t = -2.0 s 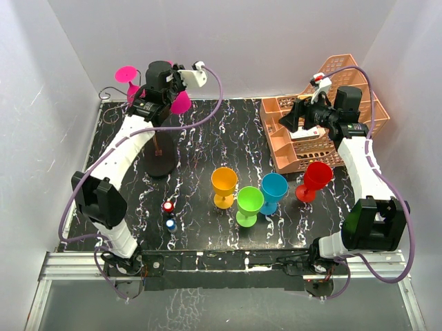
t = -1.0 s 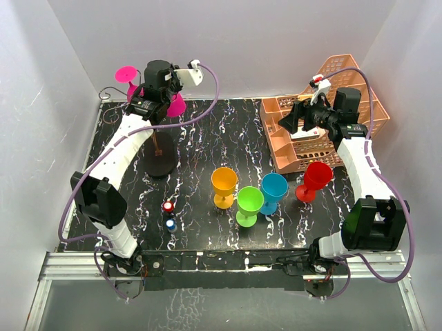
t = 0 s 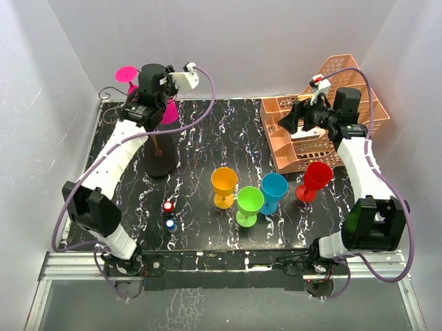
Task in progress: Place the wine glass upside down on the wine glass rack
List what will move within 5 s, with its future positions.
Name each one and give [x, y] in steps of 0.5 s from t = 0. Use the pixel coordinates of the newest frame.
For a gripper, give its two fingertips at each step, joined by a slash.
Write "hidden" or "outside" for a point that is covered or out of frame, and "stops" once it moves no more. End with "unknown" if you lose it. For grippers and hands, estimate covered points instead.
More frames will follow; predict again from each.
red wine glass: [314, 181] [314, 181] [314, 181] [314, 181] [314, 181] [312, 181] [309, 163] [293, 115] [278, 107] [262, 104] [256, 103]
robot's left gripper: [152, 74]/[155, 79] [144, 74]/[149, 81] [135, 79]/[149, 92] [130, 86]/[155, 105] [128, 88]/[155, 107] [129, 91]/[155, 110] [126, 90]/[154, 105] [132, 85]/[161, 97] [176, 86]/[196, 92] [212, 101]/[225, 104] [219, 106]/[227, 106]
robot's right gripper: [279, 121]/[294, 114] [280, 123]/[296, 115] [302, 133]/[324, 123] [320, 159]/[344, 152] [321, 171]/[336, 167] [323, 170]/[327, 169] [326, 156]/[327, 155] [311, 104]/[313, 103] [285, 79]/[286, 78] [276, 94]/[277, 93] [274, 96]/[275, 95]

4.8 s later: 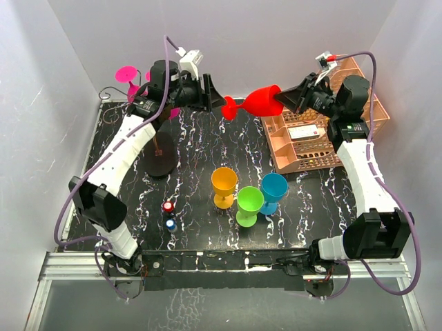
red wine glass: [256, 103] [255, 104] [255, 104] [253, 104] [226, 88] [199, 72] [126, 55] [61, 80] [68, 103] [99, 116] [117, 115]
robot's left gripper: [216, 101]/[226, 102] [222, 108]/[227, 108] [225, 109]/[227, 109] [225, 109]/[227, 109] [220, 108]/[221, 108] [186, 77]/[187, 78] [82, 48]/[84, 48] [20, 78]/[22, 78] [50, 96]/[51, 97] [81, 99]/[81, 100] [100, 95]/[100, 95]
robot's right gripper: [275, 94]/[276, 94] [274, 95]/[275, 95] [274, 96]/[275, 95] [271, 96]/[272, 95] [266, 102]/[275, 95] [270, 97]/[284, 85] [269, 101]/[283, 91] [266, 105]/[280, 95] stops

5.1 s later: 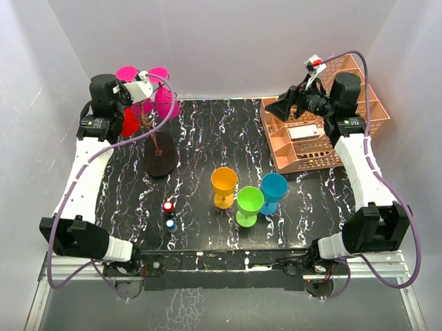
red wine glass: [121, 114] [119, 102] [117, 97] [115, 99] [113, 103] [115, 108] [116, 112] stops
robot's left gripper: [103, 93]/[104, 94] [104, 83]/[104, 84] [101, 81]/[102, 82] [99, 84]/[100, 85] [97, 87]/[98, 88] [99, 91]/[101, 92] [101, 92]/[102, 93] [102, 93]/[103, 95] [104, 93]/[105, 95] [105, 93]/[107, 95] [109, 95]/[110, 96]

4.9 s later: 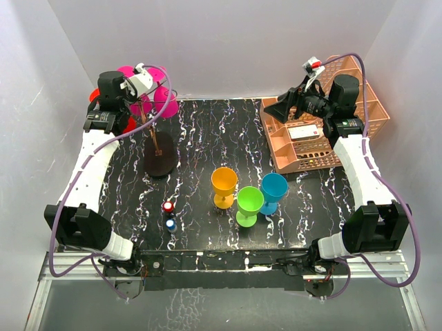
blue wine glass: [273, 192] [273, 192] [273, 192] [273, 192] [273, 192] [273, 192] [266, 172] [255, 137] [240, 99] [229, 92] [225, 95]
robot's left gripper: [108, 95]/[109, 96] [110, 95]/[113, 98] [110, 92]/[118, 99] [110, 81]/[137, 91] [118, 88]/[147, 97] [121, 91]/[149, 100] [121, 91]/[149, 100] [128, 93]/[155, 102] [157, 94]/[176, 102] [183, 95]/[195, 97] [190, 98]/[195, 98]
robot's right gripper: [265, 107]/[278, 97] [264, 109]/[278, 99] [265, 109]/[278, 99] [274, 120]/[289, 107] [271, 169]/[281, 152] [278, 182]/[282, 177] [279, 176]/[280, 175] [267, 129]/[268, 128] [256, 88]/[257, 87] [248, 81]/[249, 81] [244, 85]/[245, 84]

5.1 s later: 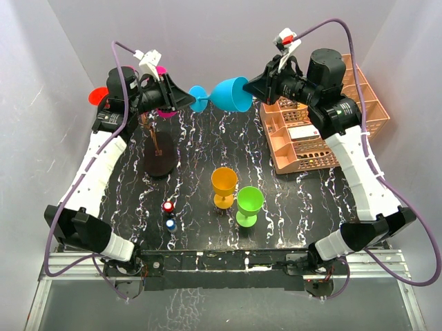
blue wine glass: [224, 96] [222, 99] [194, 94] [176, 118] [154, 141] [129, 144] [131, 137] [132, 132] [129, 130] stops
robot's left gripper: [192, 98]/[195, 98] [194, 101]/[194, 101] [163, 89]/[164, 89] [146, 100]/[147, 101] [127, 114]/[128, 115] [106, 121]/[107, 122] [113, 111]/[114, 112] [114, 107]/[115, 108] [108, 106]/[108, 107] [105, 110]/[105, 111] [105, 116]/[105, 117]
robot's right gripper: [244, 85]/[245, 84] [242, 89]/[249, 83] [254, 92]/[278, 76] [254, 103]/[277, 89] [260, 119]/[282, 106] [265, 118]/[287, 106] stops

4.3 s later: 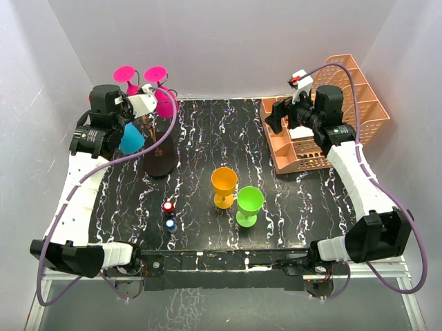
robot's left gripper: [106, 108]/[106, 109] [104, 113]/[105, 114] [108, 117]/[108, 118] [112, 115]/[113, 116] [116, 114]/[117, 115] [118, 115]/[121, 118] [118, 112]/[122, 117] [121, 112]/[125, 117] [124, 115]/[131, 123] [118, 104]/[137, 119] [97, 92]/[127, 109]
robot's right gripper: [266, 119]/[287, 107] [265, 119]/[286, 107] [266, 119]/[286, 107] [266, 119]/[287, 107] [266, 121]/[287, 110] [266, 122]/[287, 110] [266, 122]/[286, 111] [267, 122]/[287, 111] [265, 129]/[283, 116] [249, 152]/[261, 134] [230, 171]/[238, 153]

